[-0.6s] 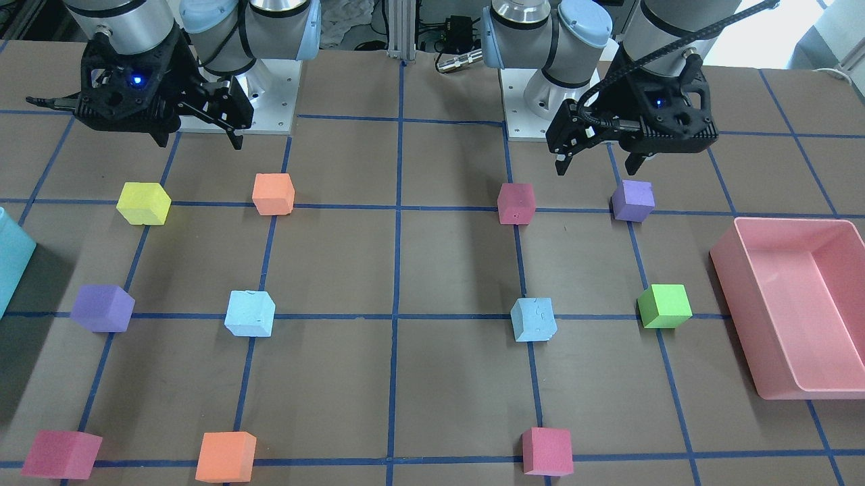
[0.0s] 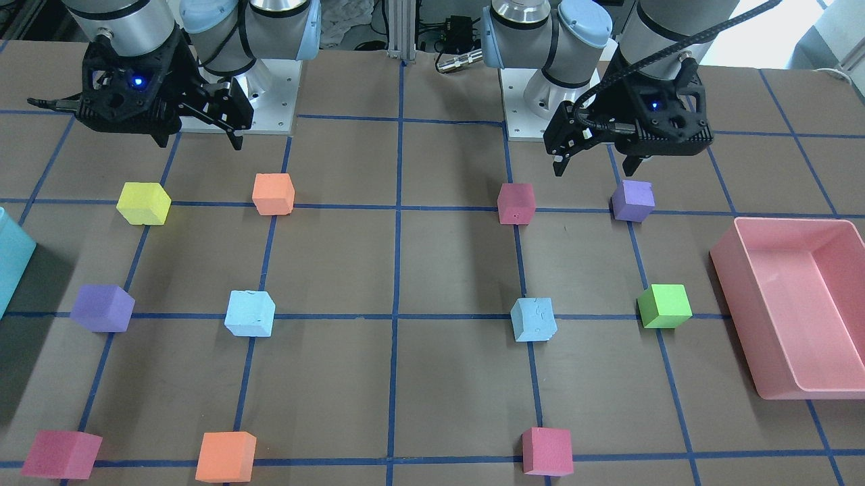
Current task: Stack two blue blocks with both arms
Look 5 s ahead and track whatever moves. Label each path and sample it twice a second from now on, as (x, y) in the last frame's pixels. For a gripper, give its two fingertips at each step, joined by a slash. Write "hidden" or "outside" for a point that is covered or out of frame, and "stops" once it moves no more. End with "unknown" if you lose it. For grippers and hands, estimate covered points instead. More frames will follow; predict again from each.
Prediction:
light blue block: (250, 313) (250, 313) (250, 313) (250, 313) (250, 313) (251, 315) (253, 319) (284, 318) (334, 316) (384, 314) (393, 312)
robot's left gripper: (623, 173)/(560, 173) (615, 199)/(553, 199) (594, 256)/(538, 257) (572, 297)/(521, 298) (558, 311)/(511, 311) (554, 312)/(508, 313) (555, 315)/(508, 316) (555, 318)/(509, 319) (544, 319)/(517, 320) (545, 321)/(519, 322) (547, 325)/(520, 326)
robot's right gripper: (237, 144)/(168, 141) (238, 146)/(170, 143) (243, 181)/(178, 178) (253, 273)/(192, 272) (267, 302)/(212, 301) (275, 309)/(224, 308) (268, 316)/(237, 315) (297, 318)/(265, 316) (371, 306)/(341, 303) (402, 307)/(373, 306) (407, 310)/(378, 309)

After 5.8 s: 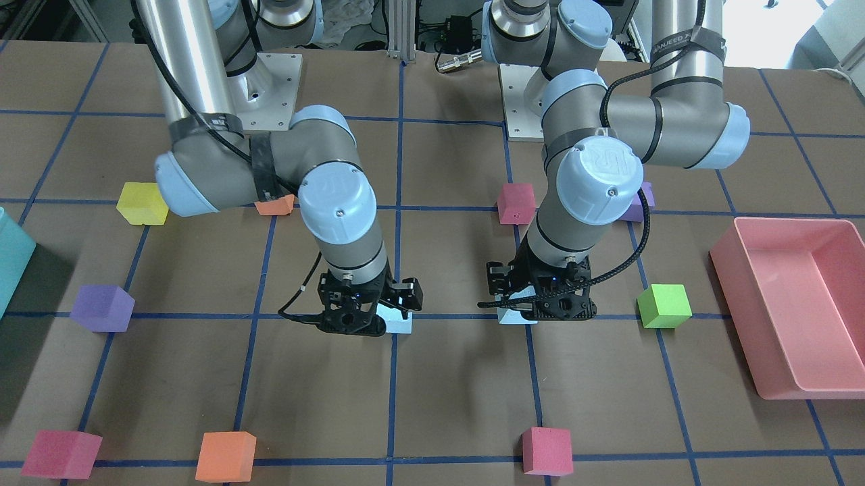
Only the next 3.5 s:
light blue block: (518, 302) (476, 300) (442, 299) (413, 297) (396, 297) stops
robot's left gripper: (532, 297)/(503, 297) (497, 293)/(468, 294) (449, 301)/(419, 302) (418, 300)/(389, 301) (414, 299)/(385, 300) (425, 299)/(373, 301) (475, 300)/(415, 299) (614, 237)/(542, 232)
robot's right gripper: (393, 310)/(341, 306) (320, 280)/(262, 275) (256, 220)/(192, 217) (242, 202)/(175, 199) (235, 195)/(168, 193) (225, 190)/(156, 187) (225, 174)/(157, 172) (226, 170)/(157, 167)

